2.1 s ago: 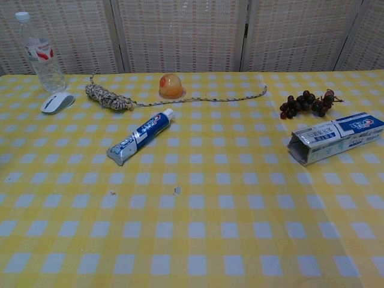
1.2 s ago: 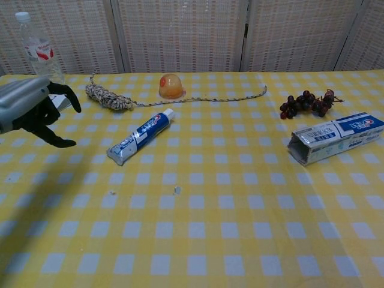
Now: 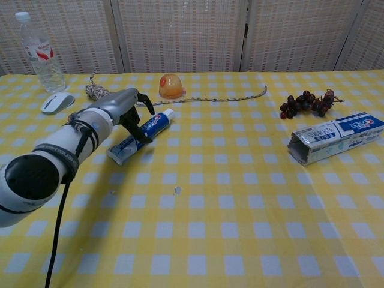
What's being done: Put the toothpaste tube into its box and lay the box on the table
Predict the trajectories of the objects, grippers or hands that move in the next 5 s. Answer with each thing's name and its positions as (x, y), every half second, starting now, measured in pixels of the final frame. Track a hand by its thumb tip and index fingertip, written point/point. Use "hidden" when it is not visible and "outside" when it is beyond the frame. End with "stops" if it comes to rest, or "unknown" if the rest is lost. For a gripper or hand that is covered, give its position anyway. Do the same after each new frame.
blue and white toothpaste tube: (141, 136) (140, 135) (138, 132) (138, 129) (142, 117) (141, 89) (132, 69) (126, 64) (122, 60) (117, 55) (112, 53)
left robot hand: (151, 141)/(153, 113) (155, 137)/(155, 113) (153, 133)/(151, 113) (152, 130)/(148, 114) (152, 119)/(148, 101) (147, 91)/(134, 68) (137, 69)/(120, 45) (132, 62)/(115, 40) (128, 57)/(110, 36) (123, 51)/(105, 31) (119, 47)/(101, 29)
right robot hand: outside outside outside outside outside outside outside (383, 117)/(344, 80) (369, 130)/(329, 95) (347, 147)/(308, 116) (339, 149)/(305, 121)

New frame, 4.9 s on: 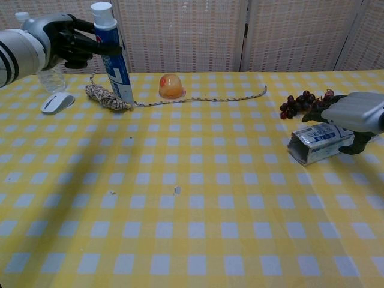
blue and white toothpaste tube: (114, 54) (106, 50) (108, 40) (124, 17) (156, 7) (179, 4) (192, 4) (201, 4) (202, 4) (207, 4) (208, 4)
cardboard toothpaste box: (336, 138) (340, 140) (324, 127) (298, 92) (265, 96) (239, 93) (224, 88) (215, 86) (213, 82) (209, 82) (206, 82)
left robot hand: (121, 50)/(103, 30) (112, 37)/(93, 23) (112, 25)/(92, 13) outside outside outside outside outside outside outside outside
right robot hand: (340, 149)/(303, 120) (334, 146)/(314, 125) (319, 130)/(302, 104) (300, 94)/(304, 58) (266, 95)/(273, 64) (240, 91)/(250, 64) (224, 86)/(236, 60) (215, 84)/(226, 57) (212, 79)/(224, 53) (209, 80)/(220, 54) (205, 79)/(217, 53)

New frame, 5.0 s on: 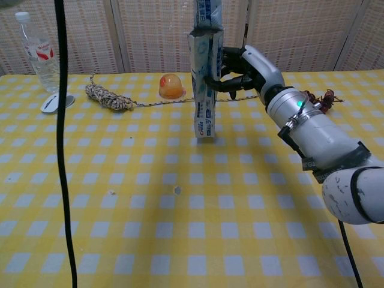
blue and white toothpaste tube: (208, 4) (198, 3) (199, 3) (204, 3) (204, 3) (208, 2) (208, 2) (205, 4) (205, 7) (214, 8) (211, 11)
cardboard toothpaste box: (206, 82) (211, 78) (207, 81) (199, 83) (205, 79) (212, 75) (212, 75) (211, 73) (206, 70) (206, 71) (206, 73)
right robot hand: (205, 79)/(217, 53) (210, 76)/(221, 49) (207, 78)/(217, 51) (199, 80)/(208, 53) (205, 75)/(216, 48) (212, 71)/(224, 44) (212, 71)/(224, 45) (211, 68)/(223, 43) (206, 65)/(220, 40) stops

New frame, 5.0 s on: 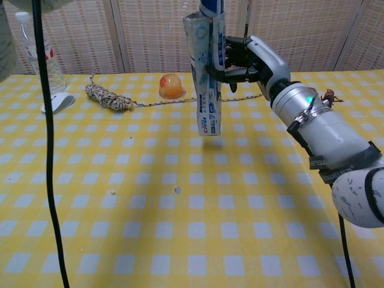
blue and white toothpaste tube: (211, 11) (210, 16) (218, 20) (221, 17) (208, 21) (208, 21) (207, 19) hidden hidden hidden hidden
cardboard toothpaste box: (206, 73) (214, 78) (218, 81) (218, 77) (210, 86) (211, 79) (209, 69) (208, 57) (207, 54) (208, 55) (214, 66)
left robot hand: outside outside outside outside outside (207, 0)/(199, 0) (212, 8)/(202, 0) (216, 29)/(210, 0) (213, 53)/(212, 0) (214, 34)/(210, 0) outside
right robot hand: (206, 68)/(219, 41) (213, 73)/(223, 46) (218, 76)/(229, 50) (217, 71)/(230, 47) (210, 80)/(220, 54) (211, 73)/(221, 47) (210, 63)/(223, 38) (209, 49)/(224, 25) (207, 48)/(223, 22) (209, 47)/(222, 20) (211, 63)/(216, 30)

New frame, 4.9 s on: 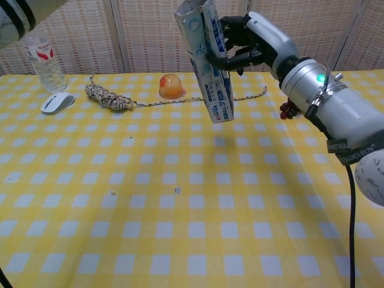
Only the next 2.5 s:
cardboard toothpaste box: (209, 61) (232, 86) (260, 110) (266, 127) (259, 139) (257, 145)
right robot hand: (208, 57)/(216, 23) (226, 88)/(215, 58) (251, 112)/(238, 86) (258, 128)/(241, 102) (273, 114)/(249, 73) outside

